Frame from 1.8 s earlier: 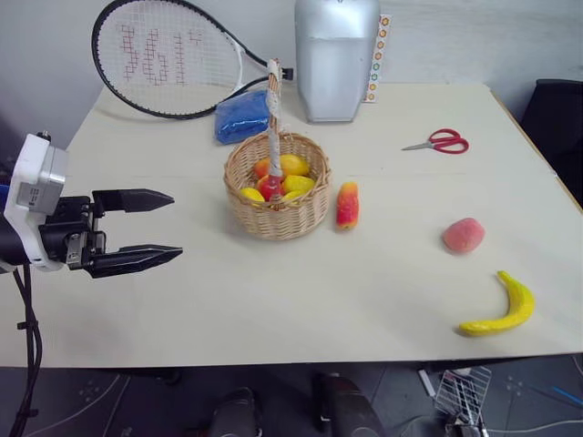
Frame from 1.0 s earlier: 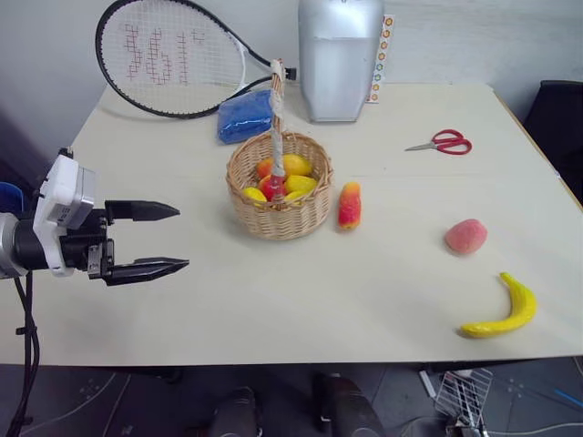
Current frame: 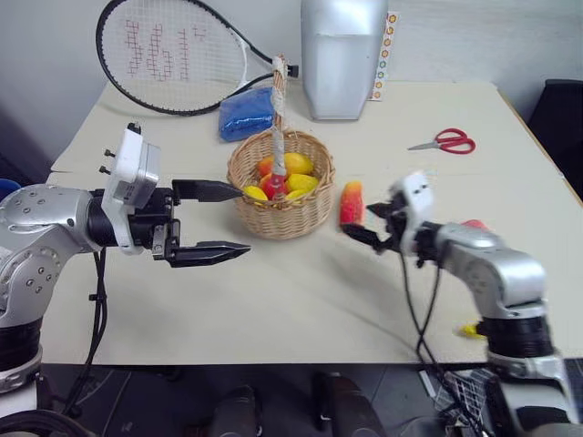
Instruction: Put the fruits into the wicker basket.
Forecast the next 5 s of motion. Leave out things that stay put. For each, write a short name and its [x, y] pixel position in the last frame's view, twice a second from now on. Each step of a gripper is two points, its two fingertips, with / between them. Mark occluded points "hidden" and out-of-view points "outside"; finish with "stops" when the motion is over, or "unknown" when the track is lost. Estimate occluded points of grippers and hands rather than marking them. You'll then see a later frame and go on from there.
red and yellow mango: [349, 205] [355, 200] [368, 178] [326, 145] [301, 163] [286, 168] [286, 168] [286, 168] [286, 168] [286, 168] [279, 167]
yellow banana: [510, 311] [510, 311] [510, 311] [510, 311] hidden [510, 311] [510, 311] [510, 311] [506, 315] [413, 191] [335, 118]
left gripper: [243, 193]/[251, 248] [246, 190]/[255, 244] [234, 183]/[246, 236] [223, 175]/[239, 227] [228, 175]/[243, 227] [268, 190]/[273, 247] [279, 198]/[281, 255] [283, 210]/[287, 268] [282, 210]/[288, 268] [260, 180]/[271, 235] [245, 165]/[260, 218]
right gripper: [340, 227]/[365, 207] [342, 214]/[368, 200] [358, 191]/[383, 178] [321, 163]/[345, 144] [317, 149]/[343, 120] [525, 279]/[551, 248] outside [503, 335]/[497, 299] [495, 332]/[495, 312] [401, 198]/[414, 188] [324, 118]/[341, 111]

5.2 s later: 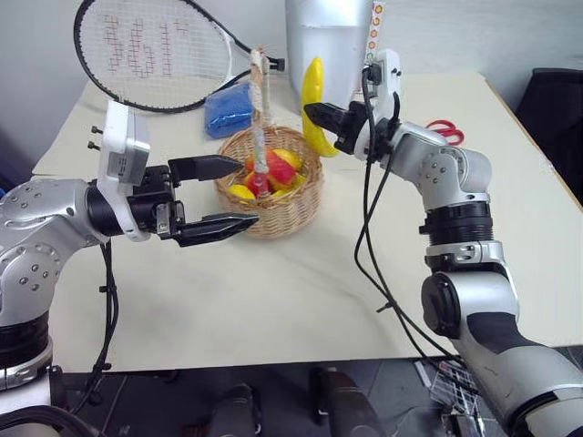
yellow banana: [314, 111] [285, 103] [266, 168] [276, 182] [271, 185] [276, 185] [276, 185] [266, 185] [255, 185] [246, 187] [260, 187]
pink peach: hidden hidden [456, 226] [467, 234] [456, 231] [461, 233] [460, 232] [387, 209] [280, 174] [288, 172] [306, 171]
wicker basket: [269, 180] [261, 180] [261, 180] [275, 180] [269, 183] [273, 183] [273, 183] [271, 182] [268, 180] [257, 180] [275, 179]
left gripper: [243, 165]/[259, 218] [243, 170]/[259, 224] [244, 168]/[261, 222] [258, 170]/[271, 227] [266, 179]/[276, 234] [275, 180]/[286, 237] [264, 173]/[278, 228] [246, 167]/[264, 219] [231, 160]/[252, 210] [212, 162]/[237, 210] [217, 159]/[240, 208]
right gripper: [303, 108]/[319, 104] [273, 101]/[293, 97] [256, 136]/[281, 127] [407, 176]/[428, 158] [506, 258]/[540, 243] [461, 227]/[494, 227] [450, 222]/[478, 221] [375, 191]/[400, 185] [263, 146]/[289, 134] [265, 196]/[286, 169] [264, 191]/[282, 176]

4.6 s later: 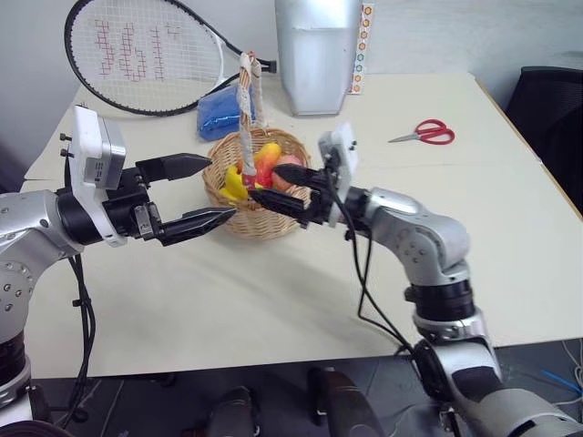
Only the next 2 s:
red and yellow mango: [265, 164] [285, 163] [344, 167] [556, 192] [558, 223]
yellow banana: [246, 187] [264, 187] [317, 189] [510, 201] [533, 208]
pink peach: [288, 172] [311, 171] [329, 169] hidden [570, 243]
wicker basket: [257, 180] [279, 179] [334, 183] [519, 210] [531, 231]
left gripper: [212, 162]/[237, 210] [218, 158]/[241, 207] [232, 156]/[253, 208] [282, 164]/[291, 221] [289, 172]/[293, 229]
right gripper: [248, 192]/[272, 168] [267, 191]/[284, 178] [319, 189]/[330, 184] [499, 185]/[512, 180] [539, 239]/[561, 237]

